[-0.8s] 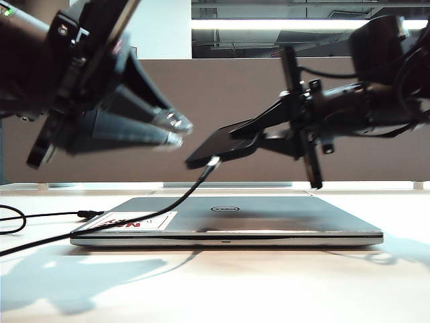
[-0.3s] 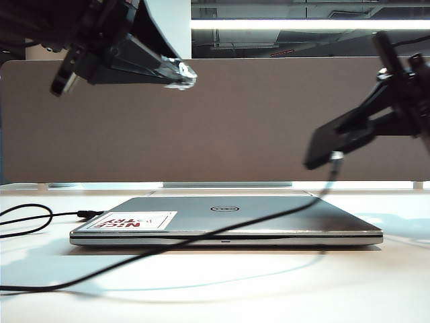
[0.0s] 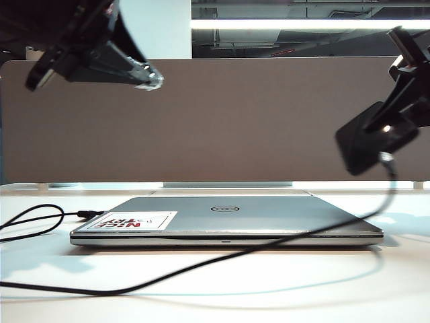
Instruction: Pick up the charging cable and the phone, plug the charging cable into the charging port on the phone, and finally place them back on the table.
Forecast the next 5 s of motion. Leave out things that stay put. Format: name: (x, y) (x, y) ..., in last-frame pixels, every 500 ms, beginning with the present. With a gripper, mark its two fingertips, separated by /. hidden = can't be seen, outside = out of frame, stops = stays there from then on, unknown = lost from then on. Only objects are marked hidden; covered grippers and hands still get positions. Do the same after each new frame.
black phone: (376, 138) (395, 189) (392, 200) (398, 211) (399, 223) stops
black charging cable: (161, 279) (165, 296) stops
robot's left gripper: (156, 84)/(159, 81) (136, 92)/(139, 89) (135, 93)/(138, 91) (135, 93)/(138, 91) (133, 93)/(137, 90) (91, 94)/(94, 92) (72, 141)/(75, 139) (86, 147)/(89, 146) (100, 102)/(103, 101) (103, 23)/(105, 21) (103, 23)/(105, 21)
robot's right gripper: (370, 133)/(372, 136) (396, 183)/(399, 186) (394, 195)/(398, 197) (402, 200)/(422, 211) (420, 157)/(425, 159) (429, 27)/(429, 27) outside outside outside outside outside

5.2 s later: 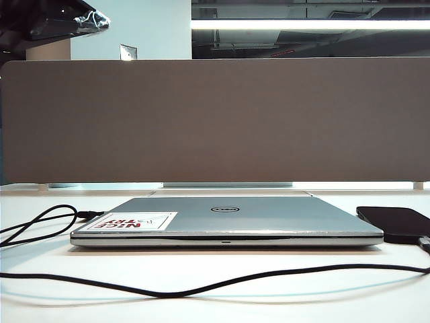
robot's left gripper: (103, 23)/(105, 21) (103, 23)/(105, 21) (103, 23)/(105, 21) outside outside outside outside outside outside outside outside

